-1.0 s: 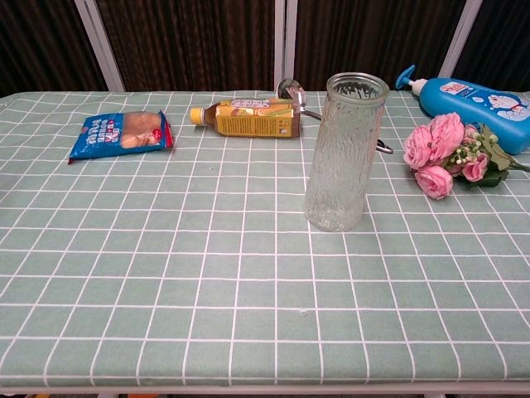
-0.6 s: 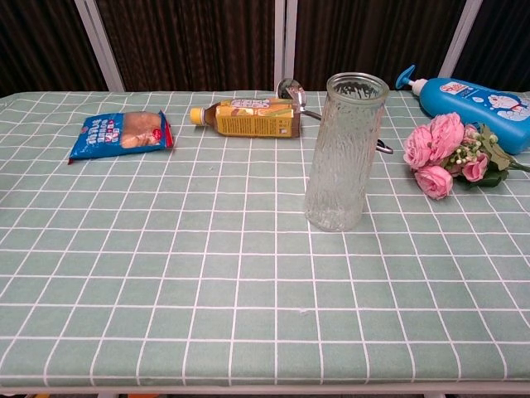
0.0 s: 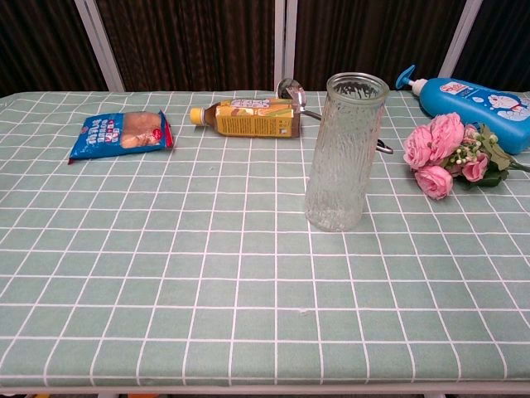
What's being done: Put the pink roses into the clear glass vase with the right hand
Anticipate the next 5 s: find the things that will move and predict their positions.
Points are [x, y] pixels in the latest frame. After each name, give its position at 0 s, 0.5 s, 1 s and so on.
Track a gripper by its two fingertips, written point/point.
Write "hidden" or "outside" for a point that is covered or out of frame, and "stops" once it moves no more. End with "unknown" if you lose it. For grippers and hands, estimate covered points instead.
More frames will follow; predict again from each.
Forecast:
pink rose bouquet: [462, 156] [462, 156] [462, 156] [459, 152] [462, 144] [469, 108] [488, 25] hidden [399, 15] [385, 26] [364, 33]
right robot gripper: outside [507, 99]/[528, 166] [456, 111]/[492, 178] [438, 119]/[464, 173] [452, 128]/[464, 161] [460, 95]/[472, 127] outside outside outside outside outside

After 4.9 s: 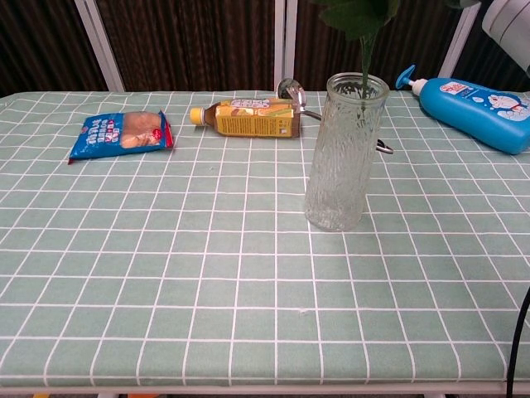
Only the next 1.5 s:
pink rose bouquet: [364, 29] [366, 45] [367, 55] [378, 56]
right robot gripper: outside [362, 2]/[354, 6] [378, 9]/[368, 35] [457, 13]/[454, 55]

